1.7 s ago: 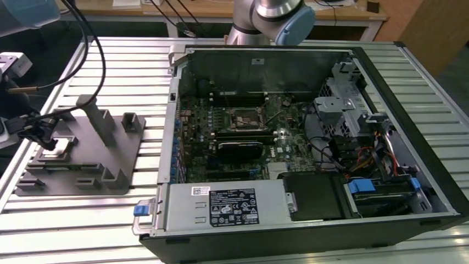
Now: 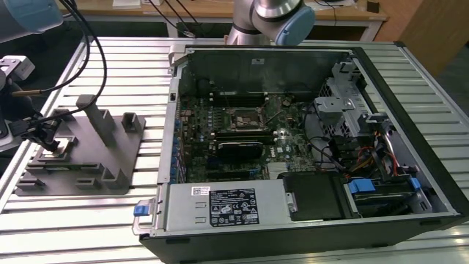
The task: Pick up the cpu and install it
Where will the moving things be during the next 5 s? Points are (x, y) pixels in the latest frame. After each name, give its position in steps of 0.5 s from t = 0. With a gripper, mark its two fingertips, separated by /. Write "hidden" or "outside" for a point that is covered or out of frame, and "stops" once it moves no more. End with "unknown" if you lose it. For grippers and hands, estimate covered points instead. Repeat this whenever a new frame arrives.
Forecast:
gripper: (55, 147)/(55, 147) (55, 147)/(55, 147) (58, 147)/(52, 147) (63, 147)/(47, 147) (66, 147)/(42, 146) (67, 147)/(43, 146) stops

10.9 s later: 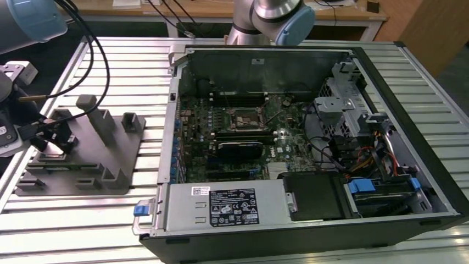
silver square CPU chip: (55, 147) (52, 144) (50, 141) (47, 138) (45, 135) (39, 130) (33, 124) (27, 119) (21, 113) (15, 106) (9, 101)
gripper: (68, 149)/(48, 148) (66, 147)/(46, 146) (64, 144)/(43, 143) (61, 140)/(40, 140) (58, 137)/(37, 137) (54, 133)/(33, 132) (50, 128)/(28, 128) (46, 124)/(24, 123) (40, 116)/(17, 116) (33, 108)/(9, 108) (28, 102)/(3, 101)

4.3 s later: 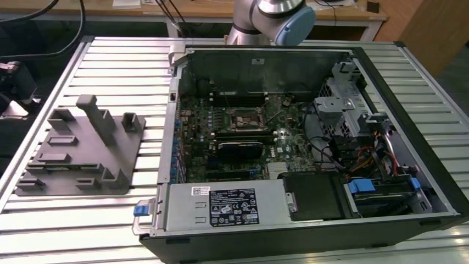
silver square CPU chip: (17, 109) (11, 103) (5, 95) (0, 85) hidden hidden (0, 83) (2, 83) (5, 82) (13, 82) (22, 82)
gripper: (36, 111)/(12, 111) (30, 104)/(6, 104) (25, 98)/outside (18, 89)/outside (14, 85)/outside (13, 83)/outside (13, 83)/outside (17, 83)/outside (25, 83)/outside (32, 83)/(6, 83) (41, 83)/(14, 83)

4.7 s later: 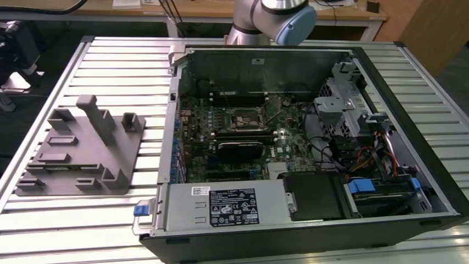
silver square CPU chip: (17, 82) (25, 82) (33, 82) (40, 82) (45, 81) (52, 81) (58, 81) (63, 81) (69, 81) (73, 81) (78, 81)
gripper: (36, 83)/(9, 83) (43, 83)/(17, 83) (51, 83)/(25, 83) (58, 83)/(32, 83) (64, 83)/(38, 83) (71, 83)/(44, 83) (76, 83)/(50, 83) (80, 83)/(54, 83) (85, 83)/(59, 83) (91, 83)/(65, 83) (95, 83)/(69, 83)

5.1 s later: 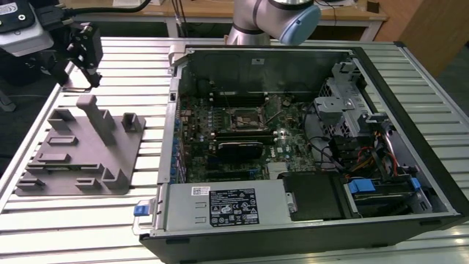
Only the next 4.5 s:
silver square CPU chip: (78, 81) (82, 81) (87, 81) (93, 81) (98, 81) (102, 81) (108, 81) (113, 80) (118, 80) (124, 80)
gripper: (95, 83)/(69, 83) (99, 83)/(73, 83) (104, 83)/(78, 83) (109, 83)/(83, 83) (115, 83)/(89, 83) (119, 83)/(93, 83) (124, 83)/(98, 82) (128, 83)/(102, 82) (133, 83)/(107, 82) (139, 83)/(113, 82)

